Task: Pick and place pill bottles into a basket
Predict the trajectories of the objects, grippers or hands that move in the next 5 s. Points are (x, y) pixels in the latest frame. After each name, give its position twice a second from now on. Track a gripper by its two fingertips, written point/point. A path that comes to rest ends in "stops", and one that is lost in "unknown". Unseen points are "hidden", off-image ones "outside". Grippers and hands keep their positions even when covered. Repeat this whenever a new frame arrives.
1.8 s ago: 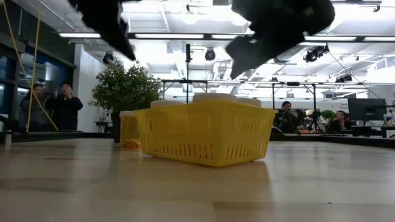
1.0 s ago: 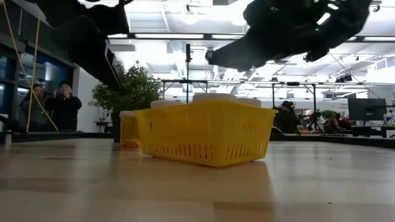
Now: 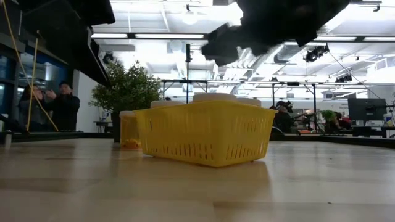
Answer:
amber pill bottle with white cap: (131, 130) (131, 130) (131, 130) (131, 130) (131, 130) (131, 130) (131, 130) (131, 130) (131, 130) (132, 129) (137, 115)
robot's left gripper: (111, 84)/(108, 82) (112, 84)/(106, 82) (131, 87)/(125, 87) (137, 82)/(133, 87) (142, 94)/(137, 94) (141, 105)/(134, 110) (140, 115)/(133, 123) (139, 122)/(131, 131) (139, 122)/(132, 130) (139, 123)/(133, 130) (142, 113)/(135, 117)
robot's right gripper: (217, 39)/(199, 50) (194, 51)/(190, 57) (201, 43)/(192, 53) (205, 50)/(195, 59) (210, 59)/(199, 67) (212, 62)/(201, 70) (214, 63)/(202, 71) stops

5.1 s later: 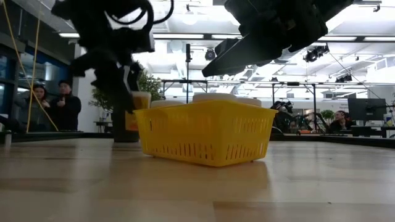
amber pill bottle with white cap: (138, 112) (149, 84) (157, 60) (159, 35) (169, 32) (177, 43) (174, 54) (173, 65) (173, 76) (176, 82) (174, 96)
white-capped pill bottle: (167, 127) (167, 127) (167, 127) (167, 127) (167, 127) (167, 127) (167, 127) (167, 127) (165, 127) (163, 126) (158, 126)
white-capped pill bottle: (214, 127) (214, 127) (214, 127) (214, 127) (214, 127) (214, 127) (214, 127) (214, 127) (213, 127) (213, 127) (204, 127)
robot's left gripper: (144, 108)/(137, 112) (155, 86)/(148, 84) (164, 67)/(154, 57) (169, 43)/(154, 27) (177, 51)/(164, 35) (185, 57)/(172, 40) (184, 59)/(169, 41) (184, 79)/(169, 68) (185, 83)/(171, 76) (186, 88)/(171, 83) (187, 102)/(174, 98)
robot's right gripper: (215, 65)/(203, 73) (216, 63)/(208, 70) (223, 71)/(215, 76) (220, 75)/(215, 78) (236, 78)/(232, 80) (244, 72)/(240, 77) (245, 72)/(240, 77) (246, 74)/(241, 79) stops

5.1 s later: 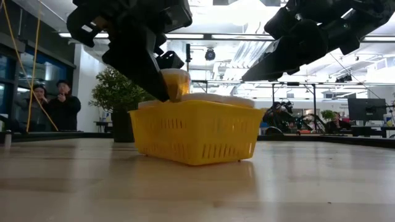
amber pill bottle with white cap: (173, 99) (176, 104) (174, 117) (173, 126) stops
robot's left gripper: (184, 105)/(170, 101) (185, 107)/(174, 102) (183, 105)/(165, 96) (188, 66)/(182, 62) (172, 30)/(171, 28) (154, 46)/(154, 45) (111, 48)/(110, 47) (88, 41)/(87, 40) (89, 48)/(88, 47) (90, 54)/(88, 53) (91, 53)/(90, 52)
robot's right gripper: (247, 74)/(242, 79) (247, 74)/(242, 79) (247, 73)/(241, 78) (241, 63)/(237, 70) (239, 52)/(236, 58) (240, 56)/(239, 62) (247, 49)/(244, 57) (255, 56)/(252, 64) (250, 59)/(250, 62) (277, 45)/(277, 45) (294, 46)/(294, 46)

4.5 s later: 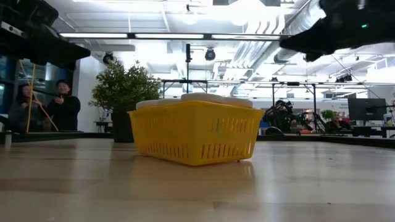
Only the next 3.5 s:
robot's left gripper: (90, 54)/(88, 53) (91, 53)/(90, 52) (90, 55)/(89, 54) (90, 43)/(88, 42) (92, 45)/(86, 41) stops
robot's right gripper: (277, 45)/(277, 45) (294, 46)/(294, 46) (304, 57)/(304, 57) (306, 54)/(306, 54) stops

